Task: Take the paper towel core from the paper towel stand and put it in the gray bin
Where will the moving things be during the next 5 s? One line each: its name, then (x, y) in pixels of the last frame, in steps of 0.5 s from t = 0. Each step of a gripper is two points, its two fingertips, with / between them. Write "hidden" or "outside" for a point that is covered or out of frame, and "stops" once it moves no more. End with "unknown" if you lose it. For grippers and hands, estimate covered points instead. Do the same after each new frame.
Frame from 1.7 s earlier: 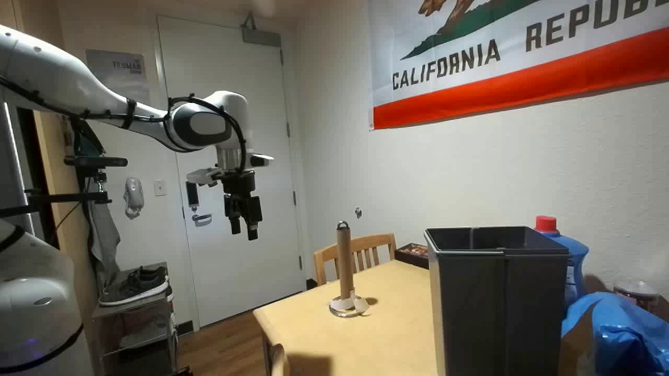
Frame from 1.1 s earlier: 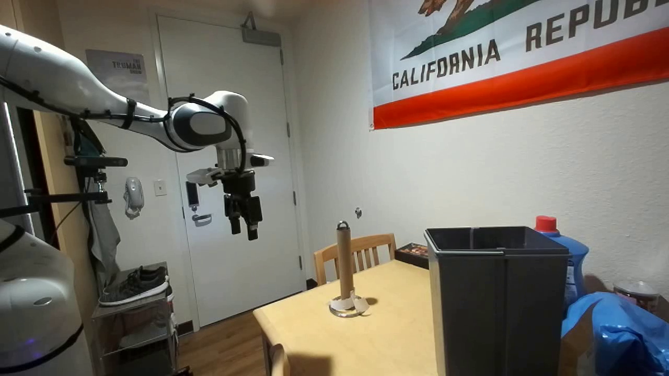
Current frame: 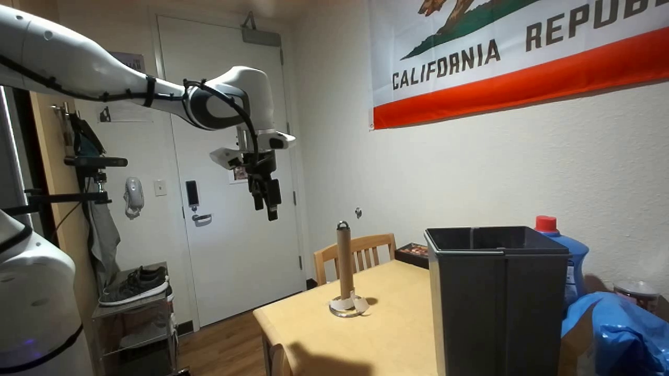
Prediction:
gripper: (274, 219)/(261, 209) (300, 219)/(289, 204) (328, 222)/(319, 208) (336, 216)/(327, 204) (332, 217)/(322, 205) (341, 219)/(333, 207) (347, 221)/(340, 210) (353, 232)/(348, 221) (353, 237)/(348, 228) stops

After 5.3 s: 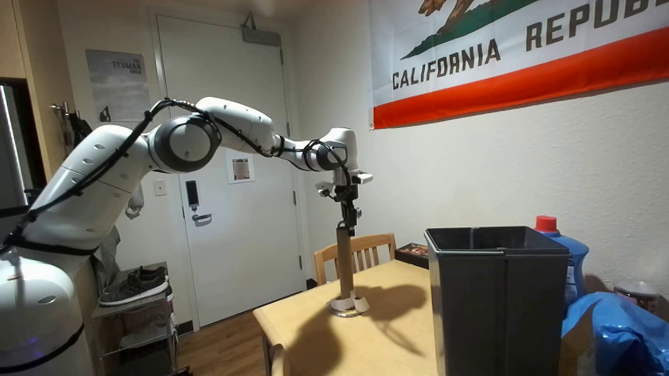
brown cardboard paper towel core: (346, 267) (346, 267) (346, 267) (346, 267) (346, 265) (348, 258) (348, 252) (349, 246) (349, 241) (349, 233) (348, 222)
gripper: (352, 236)/(348, 231) (353, 235)/(347, 228) (351, 236)/(345, 229) (350, 238)/(346, 234) (350, 236)/(348, 234) (351, 231)/(349, 229) (351, 222)/(350, 221) (352, 219)/(350, 217) (352, 214)/(352, 214) (351, 202)/(351, 201) (350, 190)/(350, 190)

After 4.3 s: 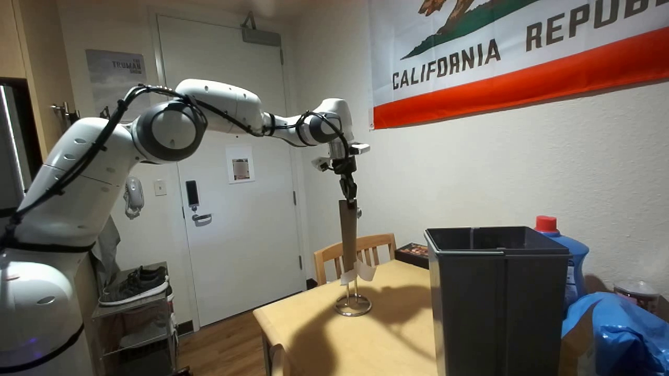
brown cardboard paper towel core: (349, 238) (348, 227) (348, 216) (346, 203) (338, 182) (340, 174) (347, 168) (358, 163) (369, 158) (371, 161) (371, 163)
gripper: (352, 208)/(352, 208) (351, 194)/(350, 194) (350, 186)/(350, 186) (346, 172)/(346, 171) (338, 150)/(338, 149) (336, 143)/(336, 143) (347, 136)/(346, 135) (360, 124)/(360, 123) (365, 123)/(365, 122) (368, 134)/(368, 134) (368, 136)/(368, 135)

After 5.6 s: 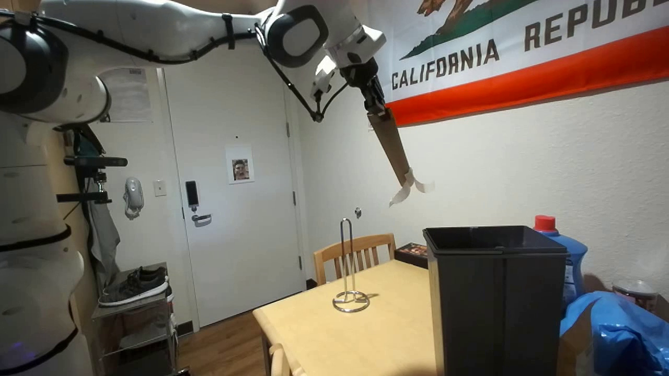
brown cardboard paper towel core: (393, 147) (411, 136) (425, 131) (432, 134) (435, 155) (432, 168) (425, 183) (422, 197) (433, 202) (446, 200) (448, 212)
gripper: (388, 119)/(388, 118) (404, 104)/(404, 103) (417, 91)/(417, 90) (420, 93)/(421, 92) (420, 113)/(421, 111) (419, 126)/(420, 124) (415, 141)/(416, 139) (412, 159)/(413, 158) (425, 162)/(426, 160) (441, 160)/(442, 158) (449, 178)/(451, 177)

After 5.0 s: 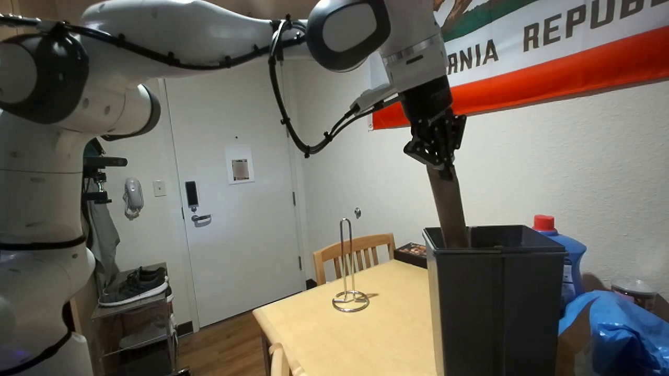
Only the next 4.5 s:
brown cardboard paper towel core: (448, 212) (453, 219) (458, 226) (465, 234) (488, 262) (494, 269) stops
gripper: (449, 178)/(451, 177) (456, 186)/(457, 185) (462, 189)/(463, 188) (465, 196)/(474, 190) (462, 199)/(489, 183) (463, 186)/(493, 166) (444, 154)/(467, 134) (408, 147)/(419, 131) (387, 165)/(393, 151) (381, 180)/(385, 169)

